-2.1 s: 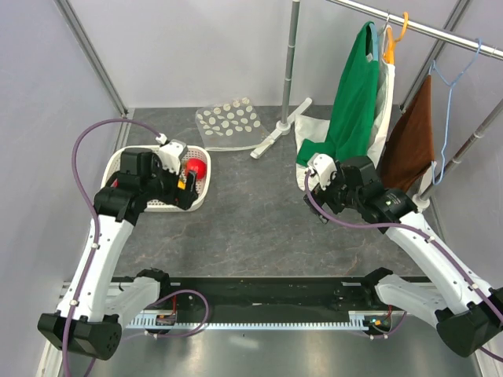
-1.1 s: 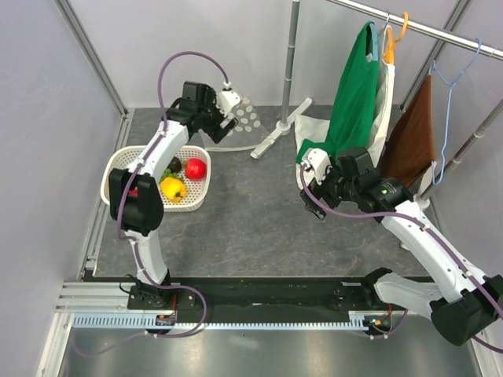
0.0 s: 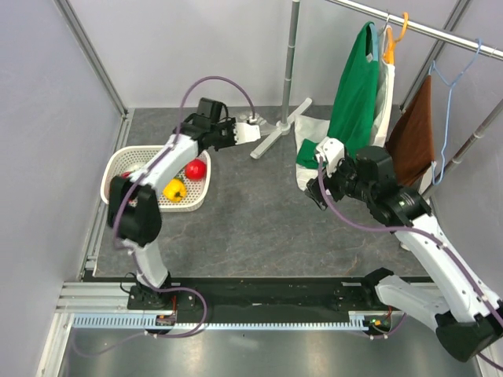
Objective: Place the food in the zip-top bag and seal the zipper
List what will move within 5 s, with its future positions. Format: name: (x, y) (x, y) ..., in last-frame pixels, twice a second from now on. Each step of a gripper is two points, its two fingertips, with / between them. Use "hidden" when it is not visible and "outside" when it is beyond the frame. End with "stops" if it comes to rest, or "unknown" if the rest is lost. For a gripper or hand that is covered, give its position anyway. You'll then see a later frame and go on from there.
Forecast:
clear polka-dot zip-top bag: (245, 130) (269, 163) (270, 190) (271, 193) (274, 193) (274, 190) (275, 181) (276, 175) (268, 181) (264, 186) (269, 197)
robot's left gripper: (233, 138)/(233, 138) (240, 167)/(240, 167) (247, 185)/(247, 185) (248, 187)/(248, 187) (247, 188)/(247, 188) (248, 189)/(248, 189) (218, 153)/(229, 177) (222, 163)/(239, 164) (228, 181)/(242, 172) (232, 191)/(238, 187) (249, 190)/(249, 190)
robot's right gripper: (306, 191)/(324, 168) (300, 181)/(314, 152) (277, 198)/(284, 180) (264, 207)/(268, 195) (265, 201)/(266, 197) (265, 198)/(266, 195) (274, 185)/(274, 185) (285, 171)/(285, 171) (260, 185)/(260, 185) (258, 182)/(258, 182) (251, 183)/(261, 180)

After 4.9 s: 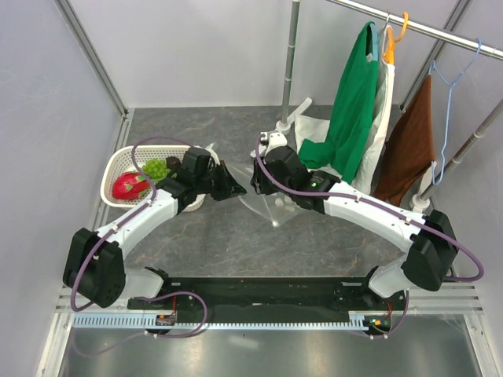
clear polka-dot zip-top bag: (267, 195) (273, 203) (275, 202) (278, 200) (278, 196) (277, 193) stops
round red fruit: hidden hidden hidden hidden (195, 169) (195, 169) (195, 169) (195, 169) (189, 174) (184, 179) (185, 180)
robot's left gripper: (245, 191)/(245, 191) (248, 190)/(248, 190) (229, 184)/(229, 184) (235, 184)/(245, 183) (179, 162)/(195, 160) (141, 165)/(159, 168) (134, 163)/(146, 178) (136, 172)/(145, 191) (141, 175)/(145, 185) (141, 168)/(143, 173) (151, 180)/(153, 186)
robot's right gripper: (252, 182)/(260, 180) (253, 188)/(261, 184) (272, 177)/(272, 177) (278, 179)/(278, 179) (274, 182)/(274, 182) (269, 175)/(269, 175) stops

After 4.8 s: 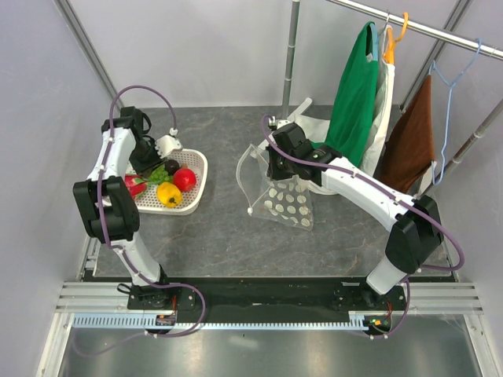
clear polka-dot zip-top bag: (276, 192) (276, 191) (276, 191) (276, 189) (272, 183) (268, 178) (269, 181) (275, 184) (281, 188) (273, 193) (277, 206)
red dragon fruit: (130, 186) (130, 187) (130, 187) (129, 173) (154, 147) (207, 138) (245, 152) (242, 168) (244, 182) (238, 170) (245, 198)
robot's left gripper: (146, 171)/(148, 177) (154, 187)/(154, 189) (151, 187)/(152, 188) (147, 169)/(147, 169) (155, 139)/(155, 139) (222, 118)/(222, 118) (249, 126)/(249, 126) (241, 140)/(241, 140) (244, 160)/(244, 160) (236, 150)/(236, 150) (245, 171)/(245, 171)
robot's right gripper: (269, 174)/(269, 174) (271, 173)/(271, 173) (271, 174)/(271, 174) (269, 171)/(269, 171) (264, 169)/(264, 169) (256, 162)/(256, 162) (260, 161)/(260, 161) (261, 163)/(261, 163) (261, 166)/(261, 166) (255, 167)/(255, 167) (256, 168)/(256, 168)

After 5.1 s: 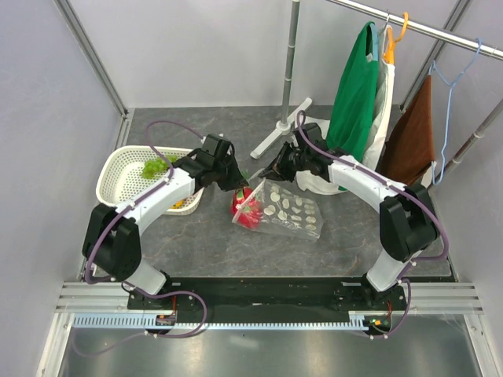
clear polka-dot zip-top bag: (278, 210) (284, 221) (301, 232) (302, 234) (306, 235) (306, 232) (302, 225) (297, 222) (264, 201) (270, 203) (273, 201)
red dragon fruit: (247, 207) (256, 217) (270, 234) (269, 230) (287, 232) (303, 237) (301, 232) (295, 226) (251, 211) (274, 216) (279, 217)
robot's left gripper: (247, 184)/(247, 184) (264, 194)/(264, 194) (264, 212)/(274, 215) (245, 225)/(253, 222) (267, 231)/(271, 230) (264, 228)/(271, 228) (245, 238)/(258, 234) (257, 225)/(257, 225) (261, 200)/(261, 200) (242, 195)/(242, 195) (193, 159)/(209, 161)
robot's right gripper: (261, 176)/(261, 176) (265, 187)/(265, 187) (279, 205)/(279, 205) (283, 210)/(283, 210) (282, 208)/(282, 208) (278, 201)/(278, 201) (274, 191)/(274, 191) (275, 189)/(275, 189) (282, 173)/(282, 173) (285, 177)/(285, 177) (287, 173)/(287, 173)

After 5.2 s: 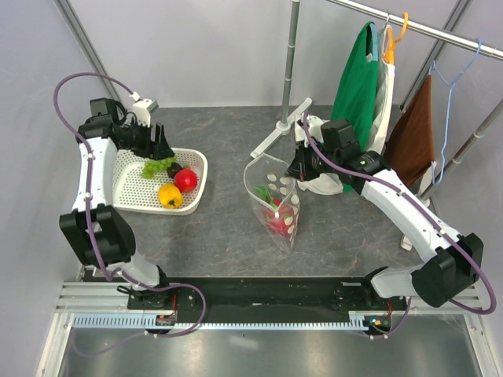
round red fruit: (186, 181) (186, 181) (186, 181) (187, 175) (226, 135) (270, 172) (263, 189) (264, 193) stops
yellow bell pepper: (170, 196) (170, 196) (170, 196) (170, 196) (170, 196) (170, 196) (170, 196) (170, 196) (169, 196) (172, 183) (214, 151)
robot's left gripper: (160, 150)/(175, 154) (176, 167)/(191, 178) (182, 171)/(193, 185) (182, 174)/(192, 186) (228, 121)/(237, 139) (268, 167)/(276, 182) (247, 153)/(261, 170) (166, 169)/(186, 175) (158, 193)/(180, 199) (164, 194)/(179, 198) (221, 133)/(234, 146)

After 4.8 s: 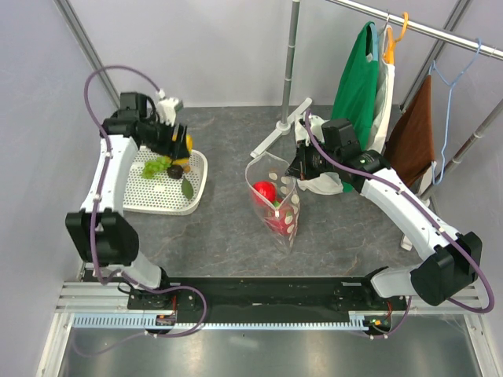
clear polka-dot zip-top bag: (274, 199) (274, 199) (273, 200) (274, 200) (274, 200) (271, 198) (265, 191) stops
red dragon fruit: (279, 216) (279, 216) (279, 216) (280, 216) (281, 216) (278, 215) (269, 209) (266, 204) stops
round red fruit: (264, 193) (264, 193) (260, 193) (263, 190) (263, 190) (267, 191) (259, 180) (259, 174) stops
yellow bell pepper: (181, 148) (272, 156) (272, 180) (272, 208) (282, 216) (279, 217) (266, 210) (261, 205) stops
robot's left gripper: (173, 150)/(190, 156) (264, 154)/(274, 166) (267, 181)/(280, 187) (261, 184)/(274, 197) (231, 178)/(246, 184) (247, 186)/(250, 186) (239, 173)/(247, 175) (168, 153)/(183, 153) (157, 154)/(168, 165) (158, 161)/(166, 172) (162, 168)/(166, 174)

